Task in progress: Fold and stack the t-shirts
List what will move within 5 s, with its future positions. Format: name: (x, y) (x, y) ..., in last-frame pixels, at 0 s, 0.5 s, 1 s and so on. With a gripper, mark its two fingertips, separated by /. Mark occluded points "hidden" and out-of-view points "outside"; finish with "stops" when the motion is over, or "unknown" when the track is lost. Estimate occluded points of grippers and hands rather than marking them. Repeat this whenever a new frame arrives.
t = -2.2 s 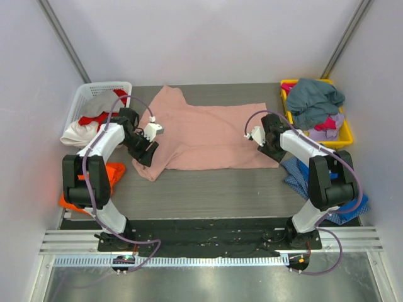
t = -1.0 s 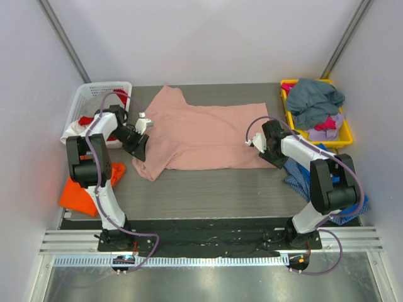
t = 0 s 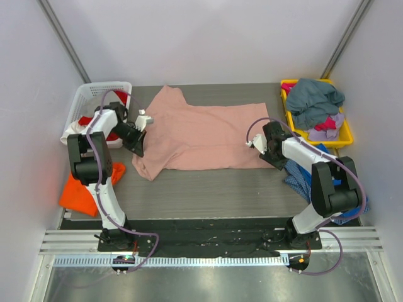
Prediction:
pink t-shirt: (201, 135) (201, 133) (201, 133) (201, 133) (201, 133) (201, 133) (201, 133) (201, 133) (201, 133) (201, 136) (201, 143)
robot's left gripper: (143, 155)/(143, 155) (138, 131)/(138, 131) (142, 132)/(143, 132) (138, 125)/(143, 130) (135, 120)/(143, 127) (142, 135)/(150, 142) (142, 144)/(150, 151) (143, 148)/(151, 155) (142, 151)/(149, 159) (141, 153)/(148, 162) (142, 161)/(148, 170)
robot's right gripper: (281, 168)/(284, 163) (281, 169)/(284, 164) (281, 171)/(284, 167) (282, 171)/(285, 167) (282, 171)/(285, 166) (277, 164)/(285, 154) (270, 154)/(281, 143) (265, 153)/(276, 143) (266, 159)/(276, 149) (268, 165)/(277, 153) (270, 175)/(277, 163)

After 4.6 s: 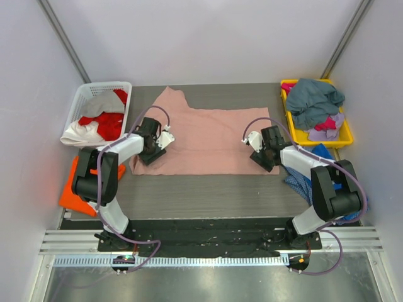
pink t-shirt: (201, 137) (201, 145) (201, 154) stops
robot's left gripper: (141, 154)/(148, 163) (142, 162)/(148, 172) (140, 173)/(146, 183) (140, 174)/(146, 185) (144, 135)/(156, 148) (152, 95)/(165, 105) (158, 94)/(171, 99) (161, 96)/(172, 101) (160, 99)/(170, 104) (157, 100)/(166, 104) (161, 107)/(166, 109)
robot's right gripper: (268, 166)/(277, 155) (270, 176)/(277, 164) (273, 186)/(280, 173) (274, 189)/(281, 175) (268, 155)/(279, 142) (259, 125)/(271, 117) (259, 124)/(270, 117) (261, 127)/(272, 121) (261, 133)/(272, 127) stops

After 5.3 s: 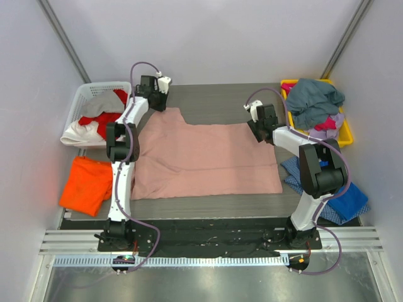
pink t-shirt: (201, 156) (201, 156) (201, 156) (201, 156) (201, 156) (202, 158) (202, 161) (202, 163) (203, 168) (203, 171) (203, 172)
robot's left gripper: (164, 108)/(166, 108) (165, 108)/(165, 108) (165, 109)/(165, 109) (165, 109)/(165, 109) (164, 111)/(164, 111) (166, 107)/(167, 108) (161, 118)/(161, 119) (156, 123)/(156, 124) (154, 140)/(154, 140) (153, 147)/(153, 147) (150, 151)/(150, 151)
robot's right gripper: (261, 135)/(271, 130) (264, 123)/(274, 119) (260, 123)/(270, 121) (262, 123)/(268, 122) (265, 122)/(265, 122) (269, 123)/(269, 123) (271, 130)/(271, 130) (271, 138)/(271, 138) (273, 148)/(273, 148) (275, 152)/(275, 152) (274, 160)/(274, 160)

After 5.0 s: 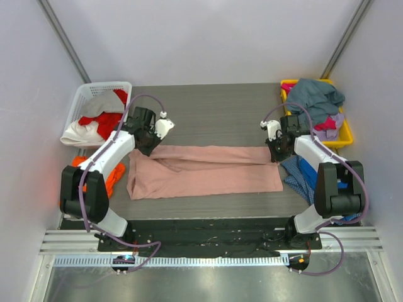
robot's left gripper: (150, 151)/(150, 152) (148, 156)/(149, 156) (153, 158)/(153, 158) (152, 159)/(153, 160) (151, 158)/(151, 159) (152, 159)/(152, 160) (147, 169)/(149, 172) (149, 165)/(153, 172) (160, 156)/(165, 163) (165, 153)/(170, 160) (161, 155)/(166, 162)
robot's right gripper: (274, 160)/(274, 160) (272, 161)/(276, 158) (273, 158)/(280, 154) (269, 157)/(276, 152) (265, 162)/(272, 157) (264, 163)/(271, 159) (264, 163)/(271, 159) (265, 165)/(271, 160) (265, 166)/(272, 161) (266, 168)/(272, 164) (266, 169)/(273, 164)

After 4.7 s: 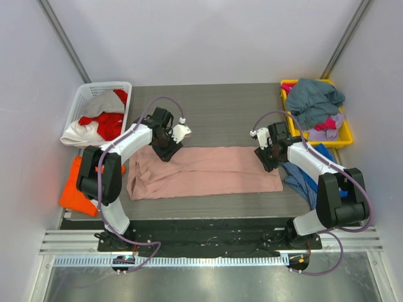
robot's left gripper: (164, 154)/(169, 160) (161, 157)/(165, 163) (161, 161)/(164, 165) (162, 162)/(163, 163) (161, 163)/(162, 165) (165, 179)/(166, 181) (160, 188)/(161, 190) (160, 178)/(163, 184) (161, 177)/(164, 183) (168, 184)/(168, 184) (173, 189)/(173, 189)

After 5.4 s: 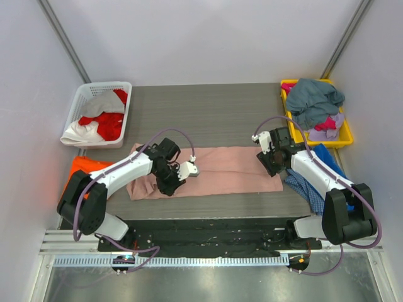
robot's left gripper: (171, 192)/(172, 195) (158, 183)/(161, 190) (148, 181)/(153, 190) (147, 188)/(150, 194) (148, 191)/(148, 191) (140, 190)/(140, 190) (137, 186)/(141, 194) (155, 178)/(159, 188) (163, 180)/(167, 189) (168, 186)/(168, 187) (171, 189)/(171, 190)

